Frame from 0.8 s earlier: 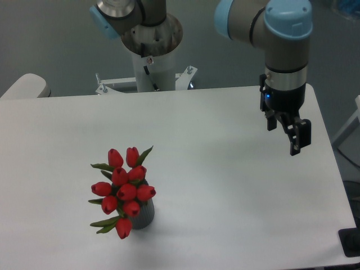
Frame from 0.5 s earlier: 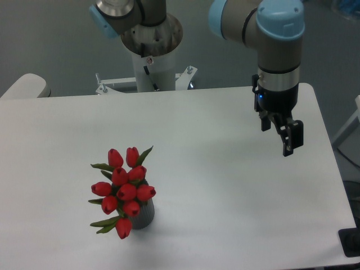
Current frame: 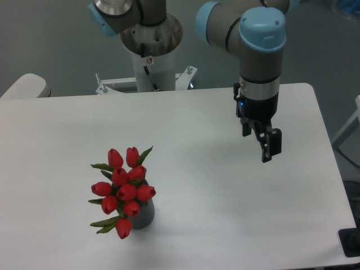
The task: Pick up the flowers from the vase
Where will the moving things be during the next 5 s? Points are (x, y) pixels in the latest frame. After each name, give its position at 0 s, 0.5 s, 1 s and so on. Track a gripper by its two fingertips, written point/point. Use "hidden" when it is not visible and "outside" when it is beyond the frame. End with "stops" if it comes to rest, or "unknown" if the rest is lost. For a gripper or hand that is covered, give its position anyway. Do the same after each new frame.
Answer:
red tulip bouquet: (124, 192) (124, 192) (124, 192) (124, 192) (124, 192) (124, 192) (124, 192) (124, 193) (123, 195) (121, 185) (119, 173)
gripper: (264, 159)/(246, 135) (260, 165)/(236, 143) (234, 176)/(205, 157) (185, 186)/(156, 162) (160, 190)/(134, 164) (154, 197)/(130, 171) (145, 203)/(122, 175) (135, 204)/(118, 182) (131, 200)/(123, 191) (128, 195)/(121, 186) (124, 185)/(115, 175)

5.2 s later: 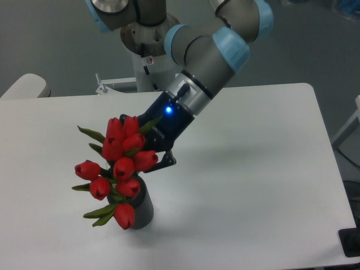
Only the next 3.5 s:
red tulip bouquet: (118, 169) (166, 163) (215, 157) (255, 153) (290, 150) (309, 151) (299, 157) (295, 159)
gripper: (121, 180)/(111, 170) (139, 172)/(127, 162) (191, 168)/(177, 159) (260, 174)/(246, 167) (296, 162)/(282, 157) (305, 164)/(291, 159) (297, 169)/(283, 165) (295, 169)/(281, 166)

